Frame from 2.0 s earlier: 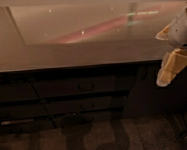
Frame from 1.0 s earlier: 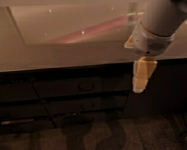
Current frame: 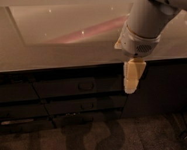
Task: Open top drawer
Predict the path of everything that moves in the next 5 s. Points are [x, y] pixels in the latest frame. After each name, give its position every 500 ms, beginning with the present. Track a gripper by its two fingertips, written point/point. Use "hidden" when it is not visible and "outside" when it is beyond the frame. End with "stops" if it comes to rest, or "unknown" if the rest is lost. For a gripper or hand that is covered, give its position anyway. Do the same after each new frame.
robot gripper: [115, 47]/[129, 92] [107, 54]/[122, 94] [106, 54]/[120, 95] [105, 53]/[120, 96] [104, 52]/[120, 97] [104, 58]/[118, 96] [105, 63]/[119, 97] [105, 62]/[119, 97] [103, 62]/[119, 100] [102, 62]/[117, 101] [100, 62]/[116, 101]

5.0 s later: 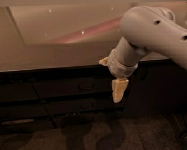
robot gripper: [100, 62]/[116, 101] [101, 63]/[118, 100] [99, 63]/[118, 100] [100, 70]/[118, 102] [101, 74]/[118, 103] [100, 75]/[116, 103] [99, 75]/[114, 104] [99, 75]/[114, 104] [98, 75]/[114, 105] [98, 75]/[114, 106] [100, 77]/[115, 105]

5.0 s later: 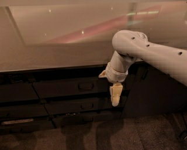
robot gripper: [100, 77]/[115, 105] [99, 77]/[115, 106] [98, 77]/[114, 108] [97, 79]/[114, 111] [97, 84]/[114, 117] [99, 80]/[115, 111] [101, 79]/[116, 109] [105, 77]/[119, 107] [108, 75]/[120, 104] [108, 75]/[120, 104] [109, 75]/[118, 100]

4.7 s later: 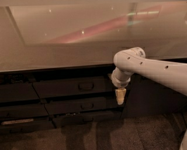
dark top drawer: [84, 86] [84, 86] [84, 86] [84, 86] [84, 86] [84, 86] [84, 86] [84, 86] [84, 87] [85, 89] [85, 90]
robot gripper: [108, 75]/[120, 104] [109, 75]/[117, 98] [109, 75]/[115, 95] [109, 75]/[114, 92] [109, 75]/[112, 88] [109, 75]/[112, 88] [109, 75]/[112, 88] [109, 75]/[112, 88] [110, 77]/[113, 88] [110, 80]/[113, 87] [111, 83]/[113, 89]

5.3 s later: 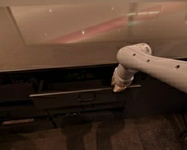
dark top drawer: [85, 91] [85, 91] [85, 91] [85, 92] [85, 92] [85, 93] [85, 93] [85, 94] [85, 95] stops
robot gripper: [112, 86]/[114, 91] [112, 86]/[114, 91] [112, 87]/[114, 92] [112, 88]/[114, 93] [112, 89]/[114, 94] [112, 89]/[114, 94] [112, 90]/[114, 95] [112, 91]/[114, 97] [112, 93]/[114, 99] [111, 94]/[114, 99] [110, 98]/[111, 102]

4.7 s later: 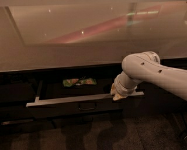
robot gripper: [111, 94]/[113, 99] [109, 100]/[111, 104] [106, 122]/[107, 125] [104, 143]/[106, 146] [105, 145]/[107, 148] [106, 144]/[107, 147] [112, 131]/[113, 134] [118, 117]/[119, 120] [118, 114]/[119, 117] [121, 106]/[122, 109] [131, 90]/[132, 93]

